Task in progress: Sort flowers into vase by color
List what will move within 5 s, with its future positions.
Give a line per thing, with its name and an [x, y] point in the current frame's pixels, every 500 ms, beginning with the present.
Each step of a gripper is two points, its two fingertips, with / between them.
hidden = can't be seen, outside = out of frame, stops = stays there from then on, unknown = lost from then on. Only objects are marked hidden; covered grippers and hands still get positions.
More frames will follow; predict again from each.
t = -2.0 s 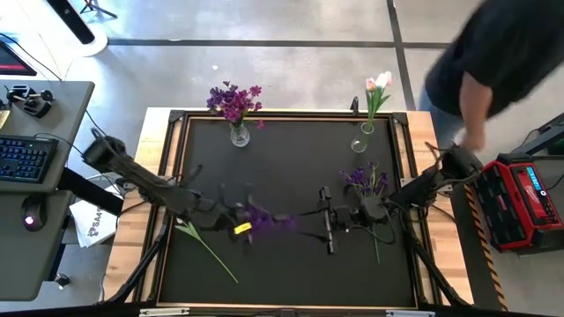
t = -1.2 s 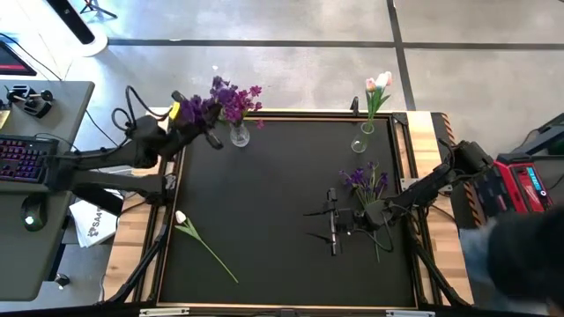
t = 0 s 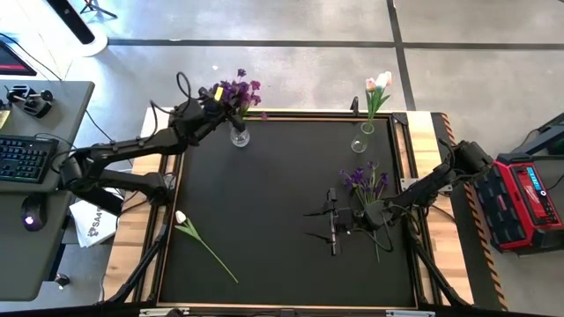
left gripper: [238, 99]/[241, 101] [240, 102]/[242, 105] [236, 101]/[239, 104] [239, 104]/[241, 107] [237, 105]/[238, 108] [239, 106]/[241, 110] [244, 108]/[246, 111] [245, 108]/[247, 112] [247, 109]/[248, 113] [240, 104]/[244, 109] [232, 93]/[237, 109]

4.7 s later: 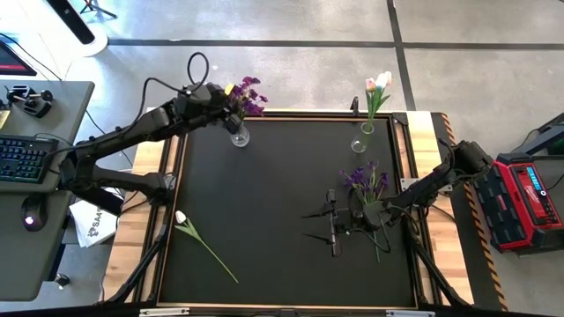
left gripper: [238, 100]/[243, 110] [228, 88]/[233, 109] [220, 85]/[226, 112] [223, 115]/[228, 135] [225, 138]/[230, 151] [228, 128]/[234, 138] [231, 119]/[238, 126] [234, 117]/[237, 120] [235, 115]/[238, 118] [233, 112]/[240, 117] [230, 121]/[239, 129]

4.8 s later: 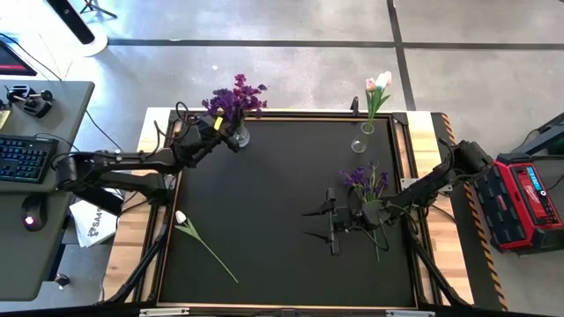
white tulip: [202, 242] [202, 242] [202, 242] [202, 242] [202, 242] [202, 241] [205, 234] [216, 216] stops
left gripper: [229, 109]/[241, 118] [231, 138]/[235, 145] [233, 167]/[229, 172] [235, 196]/[223, 199] [203, 213]/[208, 226] [190, 222]/[199, 234] [191, 223]/[195, 227] [203, 207]/[206, 210] stops
right gripper: [301, 215]/[303, 232] [307, 216]/[306, 232] [312, 218]/[310, 232] [317, 219]/[313, 232] [316, 217]/[313, 230] [316, 215]/[313, 228] [316, 213]/[313, 226] [316, 213]/[313, 226] [315, 216]/[312, 229] [315, 225]/[312, 237] [320, 231]/[316, 241]

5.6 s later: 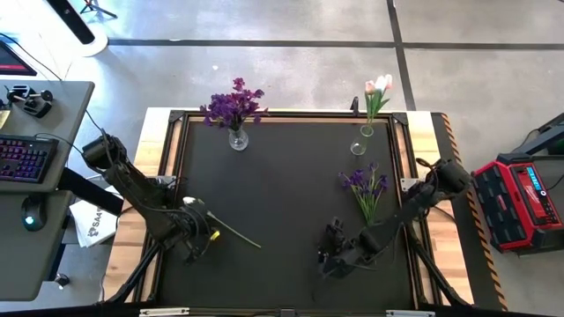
white tulip: [217, 218] [219, 212] [227, 196] [230, 196] [234, 191] [247, 182] [291, 186] [327, 203] [337, 213] [337, 216] [337, 219]
left gripper: [204, 210]/[207, 213] [205, 203]/[209, 206] [208, 193]/[212, 195] [204, 196]/[215, 204] [192, 202]/[218, 219] [185, 209]/[215, 226] [205, 220]/[218, 235] [225, 216]/[227, 229] [230, 208]/[233, 221] [232, 206]/[236, 219] [234, 204]/[239, 217]
right gripper: [324, 236]/[319, 248] [300, 218]/[300, 229] [276, 216]/[275, 231] [242, 203]/[242, 214] [223, 187]/[223, 191] [232, 177]/[231, 181] [281, 179]/[279, 182] [324, 196]/[320, 199] [335, 206]/[332, 209] [333, 205]/[330, 207] [331, 203]/[328, 206]

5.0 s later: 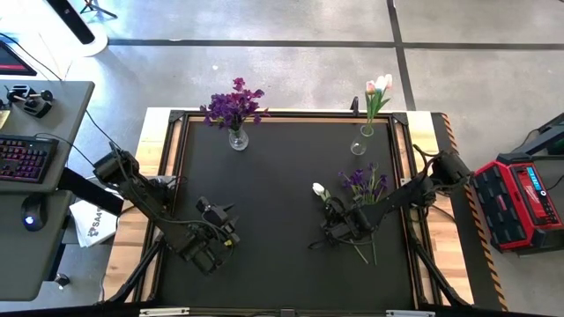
white tulip: [337, 219] [347, 199] [357, 178] [326, 207] [360, 171] [387, 119] [385, 106] [378, 106] [373, 108] stops
right gripper: [331, 203]/[328, 206] [343, 186]/[339, 188] [355, 168]/[351, 170] [319, 201]/[317, 204] [352, 159]/[349, 162] [388, 112]/[385, 114] [389, 101]/[385, 103] [383, 101]/[379, 103] [382, 106]/[375, 107] [387, 117]/[364, 120] [386, 135]/[360, 142]

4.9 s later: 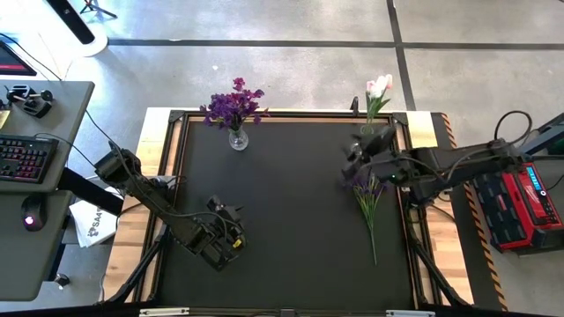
purple flower sprig with green stem: [368, 203] [368, 203] [368, 203] [351, 206] [317, 210] [308, 223] [306, 228] [304, 221] [297, 206] [287, 207] [282, 209]
left gripper: [243, 206]/[245, 219] [244, 206]/[245, 219] [241, 210]/[244, 223] [244, 214]/[245, 227] [247, 223]/[247, 238] [260, 229]/[259, 241] [274, 225]/[271, 239] [285, 215]/[280, 236] [291, 205]/[288, 226] [292, 209]/[290, 217] [287, 213]/[287, 216]
right gripper: [389, 127]/[362, 135] [374, 166]/[351, 169] [375, 201]/[358, 204] [357, 210]/[351, 213] [324, 217]/[323, 221] [307, 225]/[308, 229] [304, 227]/[305, 230] [301, 223]/[302, 226] [293, 212]/[293, 216] [288, 209]/[289, 216] [286, 206]/[288, 223]

